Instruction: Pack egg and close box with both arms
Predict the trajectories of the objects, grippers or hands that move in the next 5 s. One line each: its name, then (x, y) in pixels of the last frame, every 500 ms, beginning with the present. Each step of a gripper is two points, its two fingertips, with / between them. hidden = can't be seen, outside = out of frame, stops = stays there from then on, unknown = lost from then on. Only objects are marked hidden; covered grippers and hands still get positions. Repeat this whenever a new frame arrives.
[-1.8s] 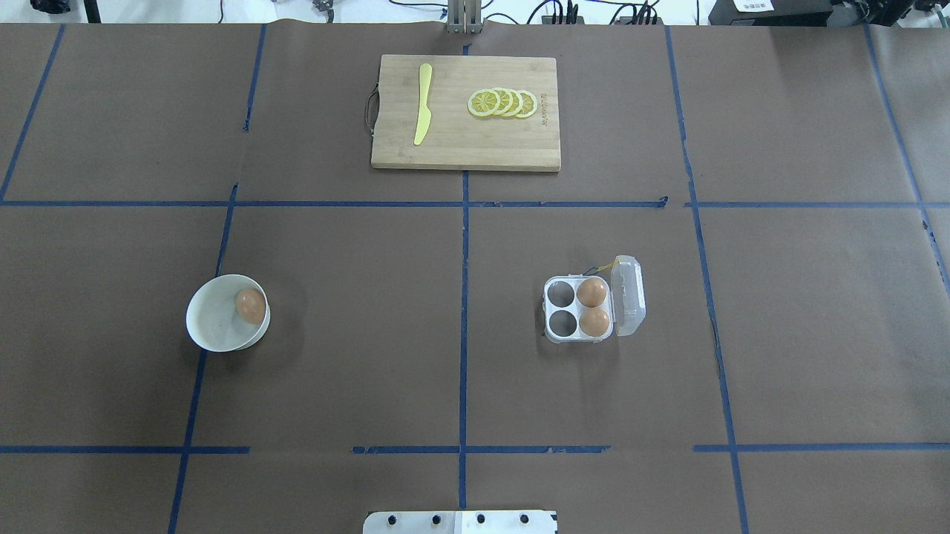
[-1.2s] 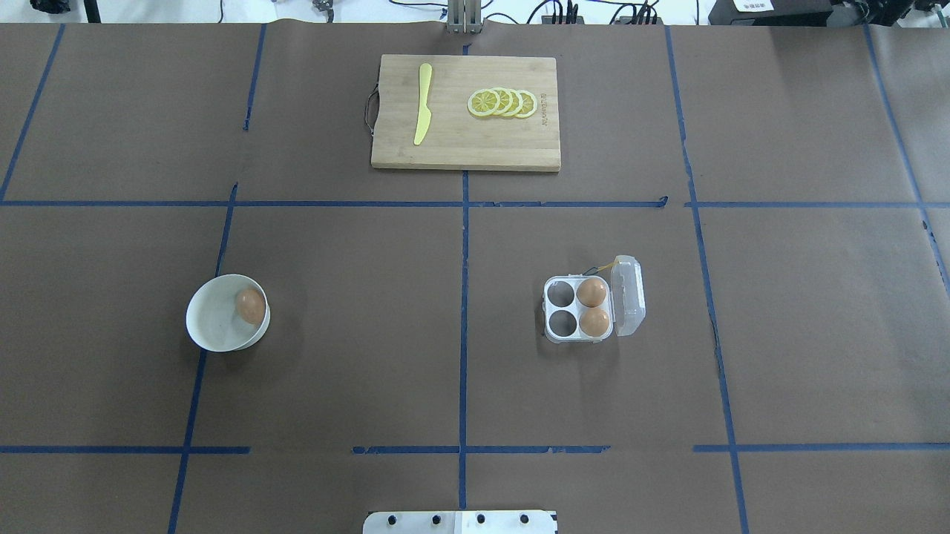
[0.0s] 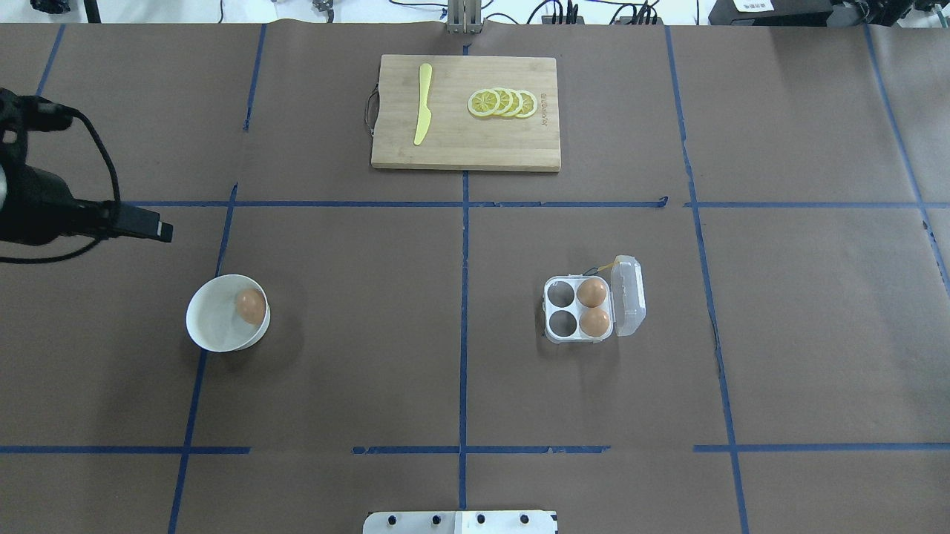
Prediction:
robot's left gripper: (112, 229)/(169, 233) (164, 298)/(224, 292) (197, 320)/(246, 314) (214, 316)/(259, 311) (216, 316)/(258, 311) (224, 313)/(266, 309) (232, 309)/(273, 306) (229, 304)/(269, 301) (225, 303)/(265, 299) (226, 302)/(263, 299) (218, 293)/(256, 290)

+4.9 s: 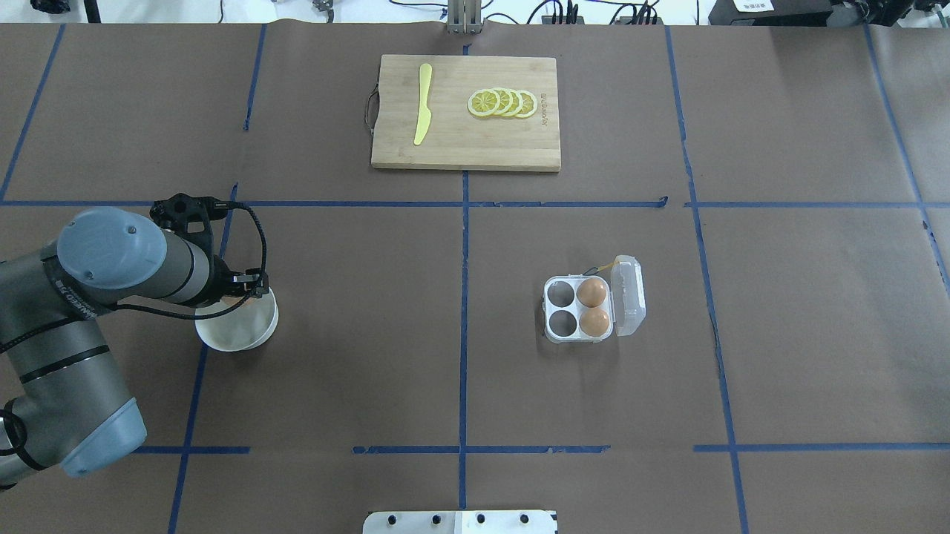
brown egg: (245, 292) (227, 294) (250, 283) (438, 277) (532, 284) (572, 295) (566, 294) stops
robot's left gripper: (220, 294)/(258, 291) (195, 296)/(234, 292) (301, 262)/(339, 258) (450, 269)/(486, 257) (541, 293)/(575, 280) (558, 302)/(592, 289) (544, 294)/(597, 275) (488, 251)/(547, 234) (346, 173)/(410, 164) (220, 90)/(288, 95) (158, 86)/(225, 103)
robot's right gripper: outside outside outside outside outside outside outside outside (862, 231)/(899, 238) (788, 283)/(788, 283) (654, 297)/(654, 297)

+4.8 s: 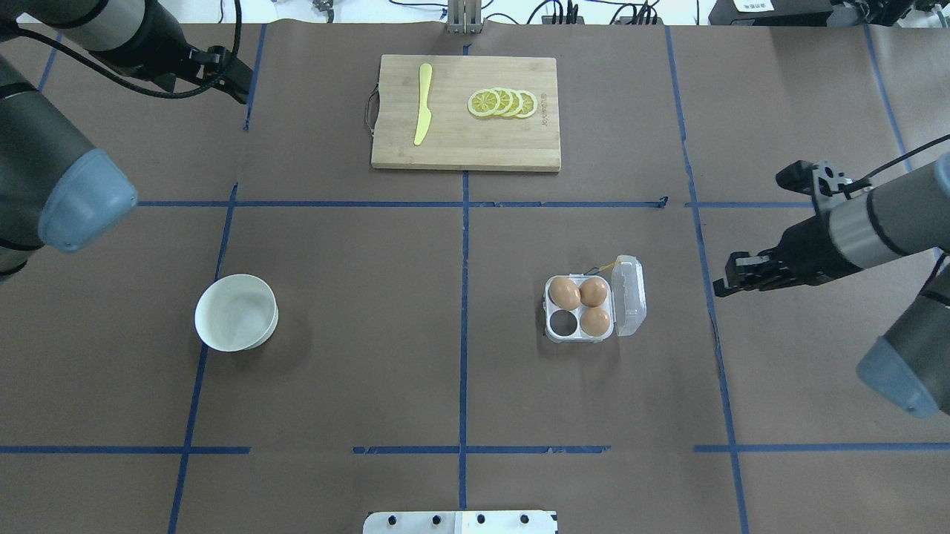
robot's left gripper: (177, 85)/(245, 97) (140, 82)/(206, 101) (122, 83)/(187, 105) (66, 87)/(128, 115) outside outside outside outside stops
robot's right gripper: (716, 291)/(716, 291) (594, 293)/(594, 293) (543, 275)/(544, 275) (576, 211)/(626, 223) (742, 175)/(804, 172) (927, 201)/outside outside outside outside outside outside

